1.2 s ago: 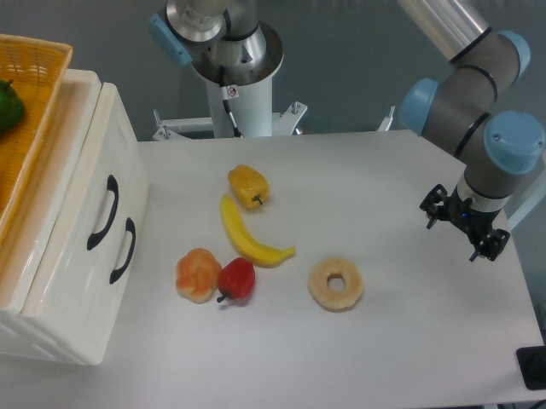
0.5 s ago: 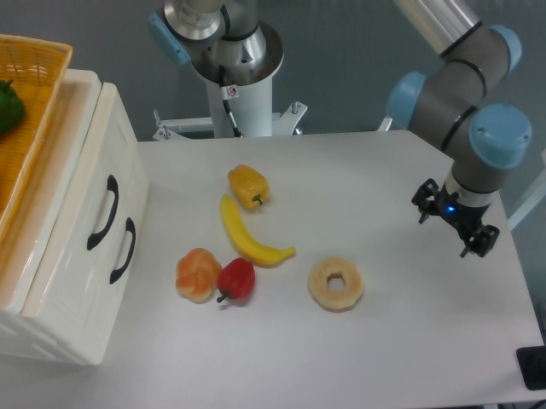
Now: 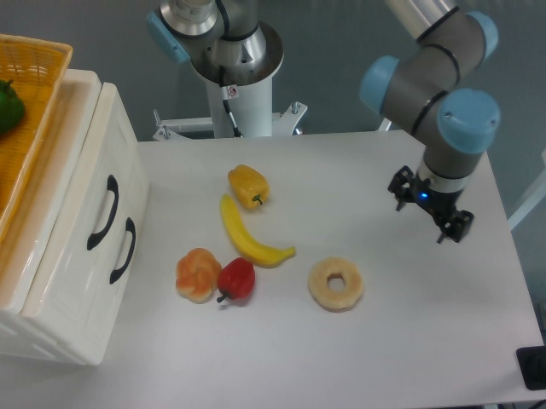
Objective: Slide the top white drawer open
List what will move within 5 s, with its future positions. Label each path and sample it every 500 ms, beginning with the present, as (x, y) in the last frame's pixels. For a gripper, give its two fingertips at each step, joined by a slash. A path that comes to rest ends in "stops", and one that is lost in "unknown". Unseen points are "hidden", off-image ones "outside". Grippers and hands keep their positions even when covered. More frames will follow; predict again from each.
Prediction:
gripper: (440, 239)/(402, 209) (387, 222)/(349, 194) (320, 230)/(276, 211) (244, 226)/(197, 206) (191, 220)/(141, 199) (171, 222)/(119, 201) (158, 226)/(108, 205) (155, 231)/(105, 210) (155, 233)/(106, 213) (156, 235)/(106, 214) (165, 236)/(116, 215)

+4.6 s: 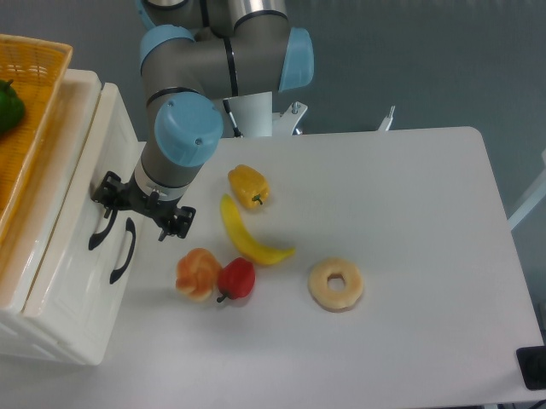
top white drawer: (43, 210) (46, 211) (52, 212) (64, 214) (80, 216) (95, 219) (111, 221) (115, 222) stops
gripper: (158, 235)/(109, 214) (165, 236)/(115, 215) (168, 241)/(119, 220) (182, 243)/(132, 223) (201, 244)/(151, 226) (216, 245)/(166, 228) (235, 246)/(184, 230) (247, 245)/(197, 230) (297, 247)/(247, 236) (370, 268)/(318, 257) (416, 276)/(372, 248)

